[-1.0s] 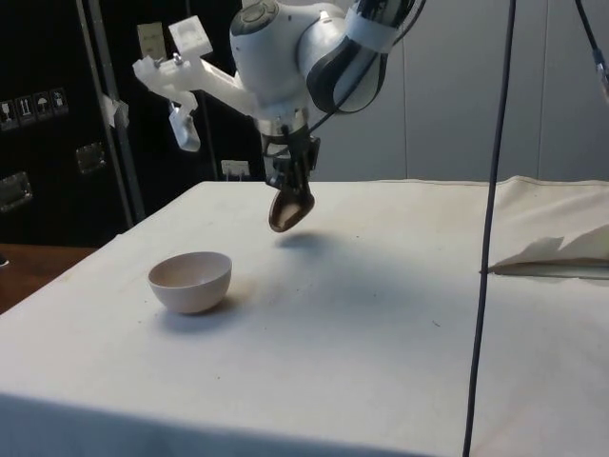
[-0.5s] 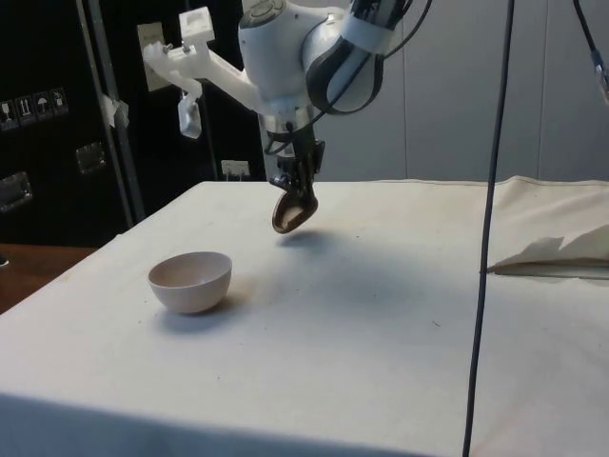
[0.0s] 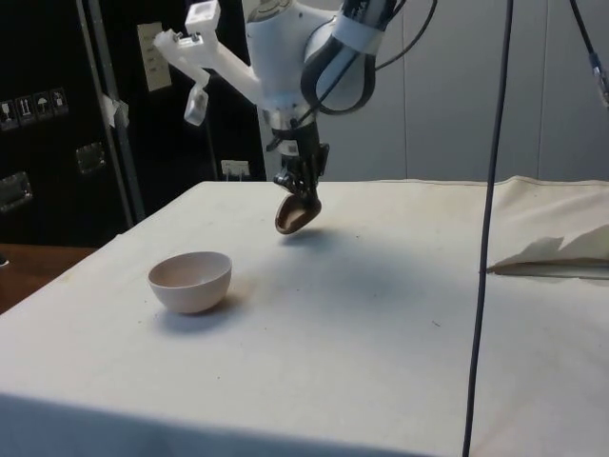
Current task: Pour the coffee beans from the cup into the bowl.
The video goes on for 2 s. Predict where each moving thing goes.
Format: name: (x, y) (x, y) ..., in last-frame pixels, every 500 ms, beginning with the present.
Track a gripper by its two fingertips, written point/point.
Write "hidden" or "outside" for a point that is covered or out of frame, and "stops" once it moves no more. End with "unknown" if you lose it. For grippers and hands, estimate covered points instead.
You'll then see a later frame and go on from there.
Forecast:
brown cup: (298, 213) (300, 214) (303, 214) (306, 225) (308, 227)
robot gripper: (307, 203)/(313, 199) (310, 204)/(316, 201) (312, 205)/(319, 202) (316, 216)/(323, 213) (308, 215)/(329, 210)

